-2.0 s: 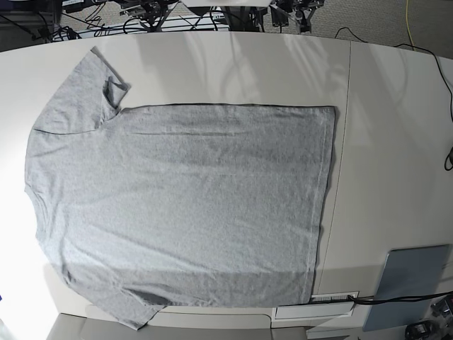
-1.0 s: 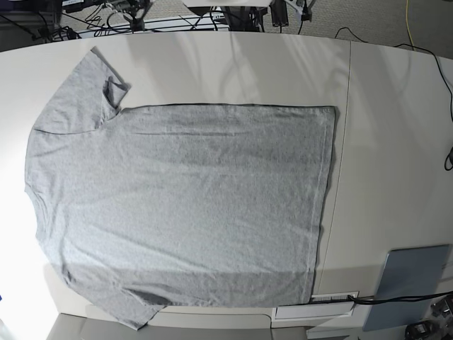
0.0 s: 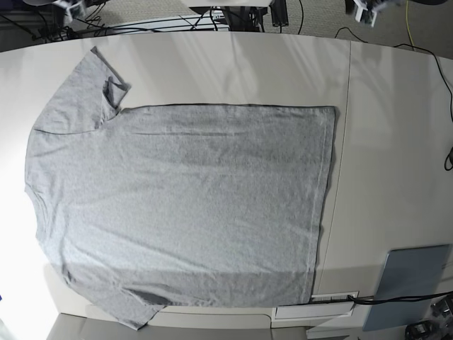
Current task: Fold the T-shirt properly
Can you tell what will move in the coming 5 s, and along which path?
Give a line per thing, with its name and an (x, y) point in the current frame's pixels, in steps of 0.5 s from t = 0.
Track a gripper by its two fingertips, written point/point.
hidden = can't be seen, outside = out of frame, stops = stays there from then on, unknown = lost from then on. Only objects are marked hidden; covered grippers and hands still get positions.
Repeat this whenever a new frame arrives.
robot's left gripper: (357, 16)/(349, 14) (365, 86)/(354, 77) (321, 104)/(311, 93) (315, 118)/(306, 106) (316, 131)/(308, 119) (319, 136)/(312, 124) (313, 125)/(312, 123) (309, 125)/(308, 123) stops
robot's right gripper: outside (75, 43)/(71, 46) (66, 76)/(54, 83) (63, 79)/(48, 90) (59, 83)/(45, 95) (64, 79)/(50, 92) (61, 88)/(51, 103) (49, 70)/(43, 86) (58, 84)/(55, 100) (77, 98)/(74, 113) (76, 100)/(76, 102)

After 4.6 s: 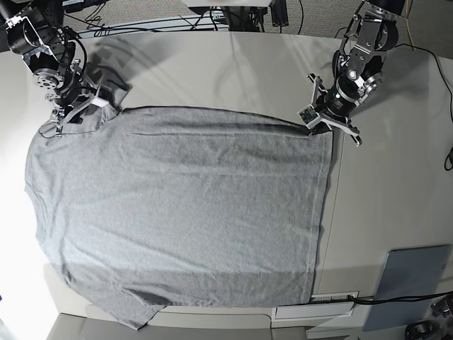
gray T-shirt: (171, 203) (173, 194) (177, 182) (186, 160) (186, 153) (186, 146) (189, 163) (190, 175) (190, 179) (191, 181) (191, 183)
robot's left gripper: (309, 125)/(308, 124) (308, 124)/(308, 123) (320, 89)/(319, 88) (327, 58)/(326, 57) (329, 51)/(328, 50) (337, 49)/(336, 48) (355, 93)/(354, 92) (346, 123)/(345, 122) (353, 139)/(352, 138) (346, 147)/(345, 147) (347, 158)/(346, 157)
robot's right gripper: (80, 98)/(77, 113) (74, 101)/(73, 103) (72, 78)/(71, 79) (75, 55)/(74, 56) (75, 38)/(74, 39) (68, 51)/(67, 52) (72, 102)/(72, 103) (82, 138)/(81, 140) (84, 152)/(83, 153) (86, 164)/(84, 165) (91, 177)/(90, 178)

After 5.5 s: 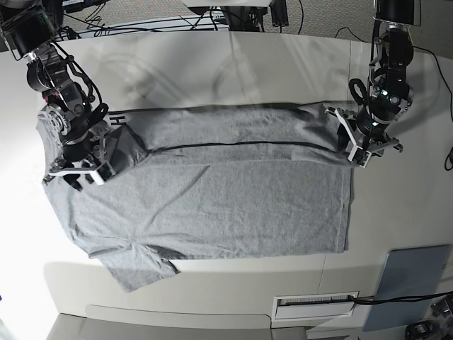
gray T-shirt: (191, 183) (191, 183) (191, 183) (190, 182) (192, 164) (195, 141) (196, 127) stops
robot's left gripper: (354, 161)/(340, 154) (346, 155)/(335, 151) (326, 141)/(326, 141) (327, 140)/(327, 139) (338, 111)/(338, 110) (342, 75)/(342, 75) (340, 72)/(339, 72) (339, 82)/(337, 81) (362, 157)/(341, 152) (373, 195)/(354, 196) (359, 197)/(342, 198)
robot's right gripper: (87, 175)/(75, 184) (78, 167)/(68, 173) (87, 142)/(87, 142) (79, 135)/(79, 135) (85, 97)/(85, 97) (82, 79)/(81, 79) (77, 72)/(77, 72) (70, 118)/(70, 118) (78, 168)/(62, 173) (82, 169)/(65, 174) (81, 169)/(65, 174)

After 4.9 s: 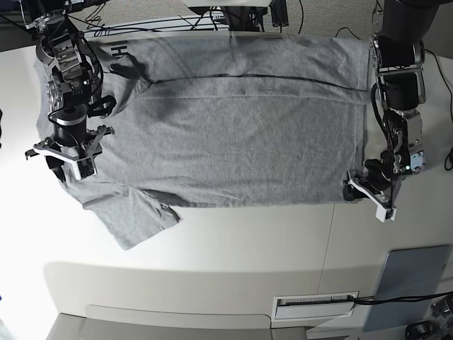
gray T-shirt: (196, 125) (195, 125) (195, 125) (195, 125) (195, 125) (195, 125) (195, 125) (195, 125) (195, 125) (195, 124) (197, 113)
robot's left gripper: (364, 198)/(347, 200) (342, 194)/(340, 194) (338, 189)/(336, 189) (338, 189)/(337, 189) (338, 189)/(337, 189) (338, 189)/(337, 189) (338, 189)/(337, 189) (338, 189)/(337, 189) (338, 189)/(337, 189) (339, 191)/(338, 191) (340, 180)/(339, 180)
robot's right gripper: (81, 169)/(65, 174) (91, 162)/(76, 169) (83, 203)/(68, 207) (103, 217)/(90, 219) (107, 208)/(94, 210) (105, 208)/(104, 208) (104, 218)/(91, 221) (106, 205)/(91, 205) (106, 199)/(104, 199) (106, 208)/(104, 209) (70, 201)/(69, 202)

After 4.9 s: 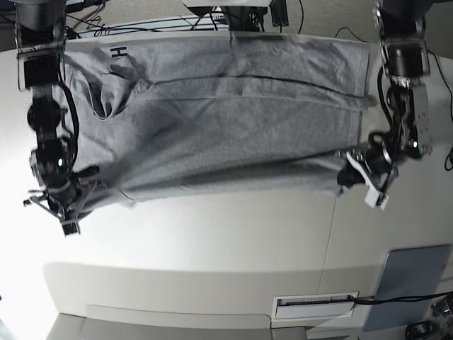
gray T-shirt: (196, 118) (198, 97) (199, 89) (200, 87) (202, 87) (209, 87) (210, 87) (210, 87) (210, 87) (234, 89) (217, 89)
robot's left gripper: (342, 187)/(340, 187) (355, 150)/(354, 149) (351, 114)/(349, 114) (350, 112)/(349, 111) (355, 112)/(346, 110) (365, 114)/(349, 111) (392, 112)/(376, 111) (382, 103)/(368, 105) (367, 96)/(358, 96) (389, 103)/(386, 103) (342, 115)/(339, 114)
robot's right gripper: (74, 209)/(73, 209) (58, 159)/(57, 160) (53, 110)/(52, 111) (55, 84)/(52, 85) (54, 79)/(45, 82) (55, 81)/(45, 83) (55, 83)/(46, 85) (55, 83)/(46, 85) (55, 84)/(46, 86) (55, 89)/(46, 91) (52, 114)/(42, 116)

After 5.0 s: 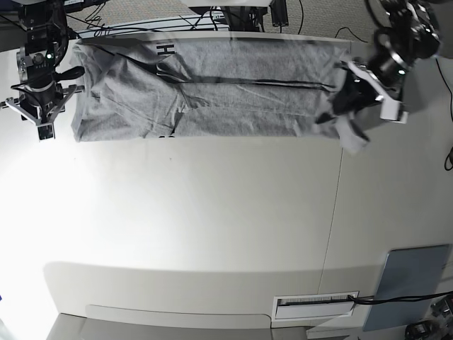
gray T-shirt: (217, 89) (196, 89) (189, 88) (188, 88) (188, 88) (188, 88) (188, 89) (189, 89) (190, 89) (165, 90) (160, 94)
robot's left gripper: (342, 115)/(339, 114) (247, 100)/(243, 98) (217, 100)/(213, 98) (213, 103)/(194, 90) (224, 116)/(204, 99) (223, 114)/(204, 97) (226, 114)/(206, 97) (225, 113)/(206, 96) (226, 112)/(206, 95) stops
robot's right gripper: (52, 114)/(42, 116) (51, 115)/(42, 117) (51, 115)/(42, 117) (51, 115)/(42, 117) (69, 91)/(46, 97) (103, 78)/(79, 82) (82, 85)/(61, 84) (101, 87)/(85, 86) (129, 88)/(113, 88) (115, 88)/(112, 88) (80, 100)/(77, 100)

